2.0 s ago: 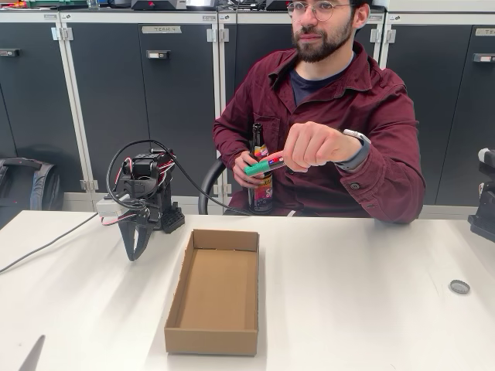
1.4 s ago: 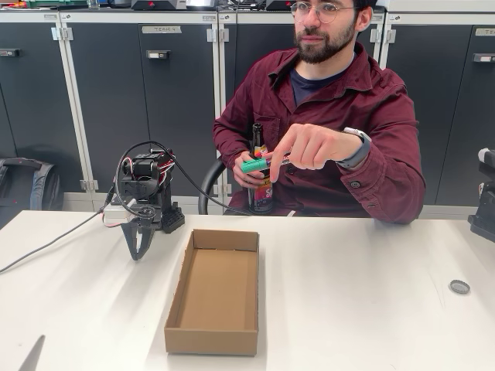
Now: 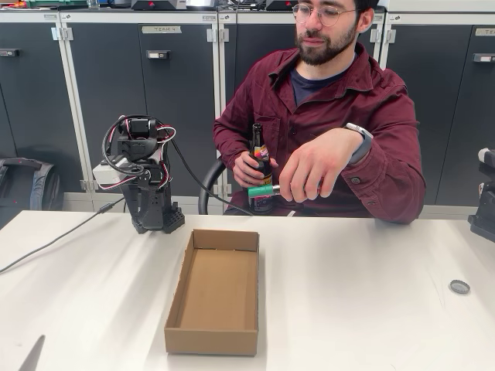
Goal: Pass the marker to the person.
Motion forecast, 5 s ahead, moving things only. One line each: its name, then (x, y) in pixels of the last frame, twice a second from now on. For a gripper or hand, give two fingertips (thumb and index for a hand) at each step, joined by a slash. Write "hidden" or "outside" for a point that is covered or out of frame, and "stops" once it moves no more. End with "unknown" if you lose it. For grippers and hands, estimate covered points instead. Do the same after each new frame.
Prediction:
green-capped marker: (288, 190) (290, 193) (283, 195) (271, 196) (258, 198) (246, 203) (234, 206) (231, 202) (212, 202) (198, 190) (198, 185)
hand on the right: (282, 184)/(288, 199) (280, 184)/(287, 201) (272, 189)/(277, 203) (261, 195)/(260, 204) (250, 202)/(244, 206) (244, 199)/(229, 208) (238, 203)/(218, 212) (234, 199)/(217, 208) (215, 195)/(200, 206) (205, 187)/(191, 199) (207, 185)/(191, 196)
gripper: (139, 224)/(139, 224) (138, 225)/(138, 225) (136, 226)/(136, 226) (161, 222)/(161, 222) (203, 183)/(203, 183) (171, 198)/(172, 198) (186, 175)/(190, 174) (176, 192)/(191, 186) (183, 197)/(199, 193) (187, 195)/(204, 189) (192, 197)/(206, 192)

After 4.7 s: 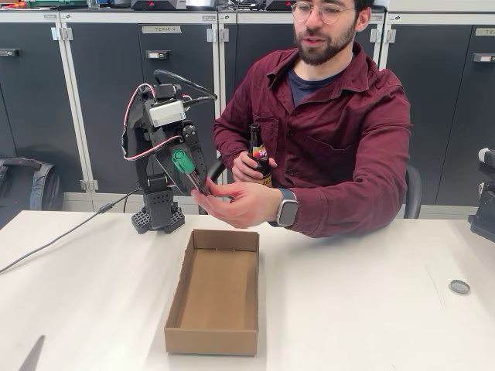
green-capped marker: (197, 180) (198, 188) (189, 189) (164, 179) (159, 166) (228, 141) (289, 145) (283, 165) (279, 173) (277, 172) (271, 179)
hand on the right: (207, 180)/(192, 192) (207, 188)/(190, 198) (239, 195)/(208, 203) (320, 199)/(257, 206) (385, 203)/(296, 210) (385, 208)/(296, 213) (334, 204)/(267, 214) (321, 186)/(248, 195) (316, 173)/(245, 182) (317, 165)/(253, 171) (276, 177)/(247, 181)
gripper: (189, 196)/(202, 191) (193, 196)/(208, 191) (194, 199)/(202, 197) (179, 178)/(186, 176) (146, 176)/(154, 174) (224, 148)/(231, 144) (291, 150)/(296, 145) (269, 182)/(276, 177) (303, 171)/(308, 166) (279, 174)/(285, 170) (270, 181)/(277, 176)

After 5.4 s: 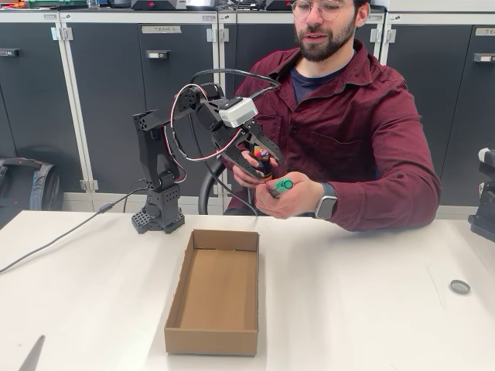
green-capped marker: (278, 191) (290, 197) (300, 183) (303, 205) (292, 245) (295, 235) (296, 230) (292, 230) stops
hand on the right: (269, 184)/(259, 192) (297, 182)/(271, 202) (276, 182)/(285, 193) (280, 205)/(290, 217) (274, 247)/(284, 259) (273, 242)/(287, 250) (275, 247)/(287, 245) (278, 245)/(283, 242) (279, 243)/(282, 240) stops
gripper: (264, 179)/(283, 165) (195, 176)/(216, 166) (88, 203)/(102, 203) (135, 221)/(144, 221) (135, 216)/(148, 215) (135, 216)/(148, 215) (132, 216)/(145, 216) (128, 218)/(142, 218) (127, 222)/(141, 222) stops

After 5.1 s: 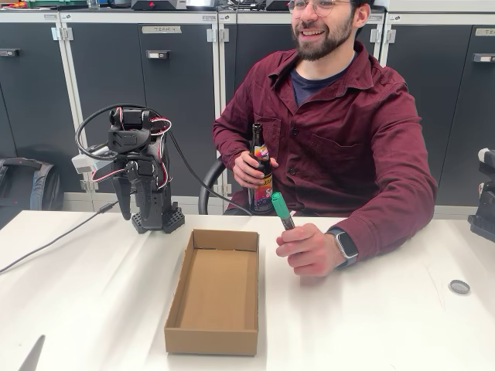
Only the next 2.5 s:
green-capped marker: (290, 227) (290, 223) (291, 223) (289, 227) (281, 232) (278, 237)
hand on the right: (278, 240)/(282, 237) (279, 236)/(277, 243) (280, 236)/(276, 249) (281, 237)/(279, 247) (282, 233)/(279, 242) (279, 234)/(273, 247)

